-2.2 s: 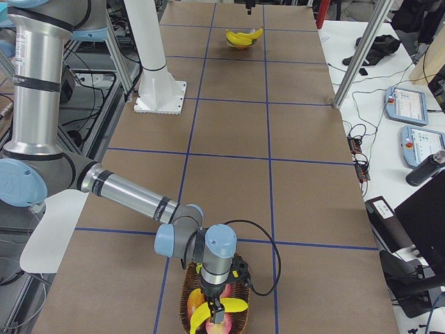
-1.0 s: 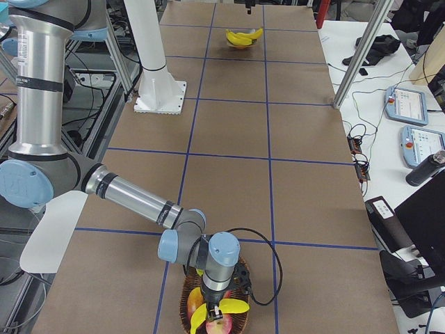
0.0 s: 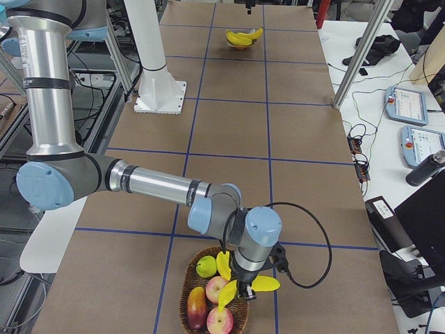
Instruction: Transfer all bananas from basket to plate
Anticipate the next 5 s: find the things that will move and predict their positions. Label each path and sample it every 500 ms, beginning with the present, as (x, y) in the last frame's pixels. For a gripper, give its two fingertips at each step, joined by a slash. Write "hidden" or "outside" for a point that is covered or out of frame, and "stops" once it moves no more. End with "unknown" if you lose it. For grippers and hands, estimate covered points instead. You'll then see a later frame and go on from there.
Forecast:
yellow banana: (246, 287) (270, 244) (271, 195) (270, 146) (269, 101) (265, 81) (261, 64) (256, 58) (253, 53) (253, 50) (254, 47)
robot's left gripper: (251, 6)/(247, 14) (254, 8)/(252, 15) (255, 19)/(256, 25) (254, 36)/(257, 38) (260, 43)/(266, 42) (263, 45)/(271, 41) (262, 47)/(270, 42) (261, 48)/(269, 43) (258, 48)/(266, 42) (257, 47)/(265, 40) (255, 44)/(264, 35)
robot's right gripper: (234, 280)/(239, 294) (257, 237)/(261, 250) (271, 183)/(273, 194) (269, 129)/(270, 139) (259, 94)/(259, 103) (251, 71)/(251, 80) (250, 56)/(250, 65) (244, 50)/(244, 59) (240, 44)/(241, 53) (243, 39)/(244, 49) (243, 38)/(243, 47)

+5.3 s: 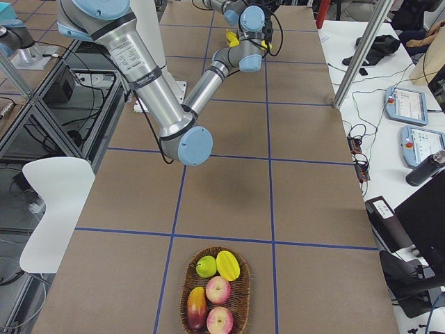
yellow banana: (254, 45) (253, 41) (253, 38) (252, 38) (252, 38) (252, 38) (252, 38) (252, 38) (252, 35) (252, 30) (250, 25)
robot's left gripper: (255, 43)/(264, 33) (255, 44)/(263, 35) (254, 44)/(262, 36) (251, 42)/(258, 35) (250, 42)/(257, 34) (250, 43)/(257, 36) (251, 42)/(256, 36) (252, 42)/(255, 38) (252, 42)/(256, 38) (256, 34)/(259, 31) (253, 30)/(254, 28)
robot's right gripper: (241, 37)/(241, 46) (241, 31)/(241, 41) (240, 30)/(240, 40) (239, 30)/(239, 40) (239, 30)/(239, 40) (239, 29)/(239, 39) (238, 29)/(238, 39) (238, 26)/(238, 41) (241, 25)/(240, 46) (248, 38)/(246, 59) (257, 62)/(255, 83)

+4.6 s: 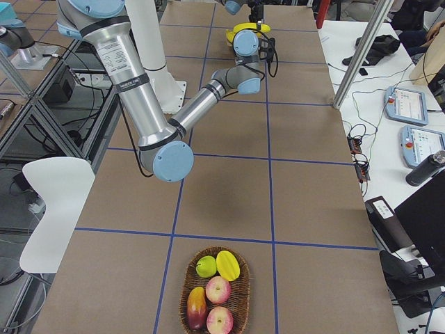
yellow banana: (252, 28) (250, 24) (251, 19) (249, 18) (244, 21) (243, 24) (243, 26) stops
robot's left gripper: (255, 33)/(257, 30) (253, 27)/(254, 26) (255, 22)/(256, 23) (250, 15)/(251, 18) (246, 18)/(248, 22) (244, 24)/(246, 28) (245, 27)/(246, 31) (245, 27)/(246, 31) (245, 27)/(247, 32) (245, 25)/(247, 32) (244, 19)/(246, 27)
robot's right gripper: (250, 43)/(249, 64) (260, 73)/(258, 94) (268, 105)/(267, 126) (269, 117)/(268, 138) (269, 119)/(268, 141) stops

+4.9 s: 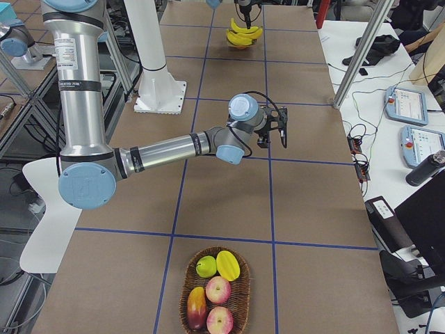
robot's left gripper: (245, 20)/(246, 28) (247, 12)/(247, 20) outside/(252, 6) outside outside outside stops
robot's right gripper: (269, 120)/(268, 141) (267, 137)/(267, 159) (268, 166)/(269, 189) (264, 190)/(267, 214) (261, 200)/(268, 224) (259, 194)/(265, 219) (257, 195)/(262, 220) (254, 197)/(259, 222) stops

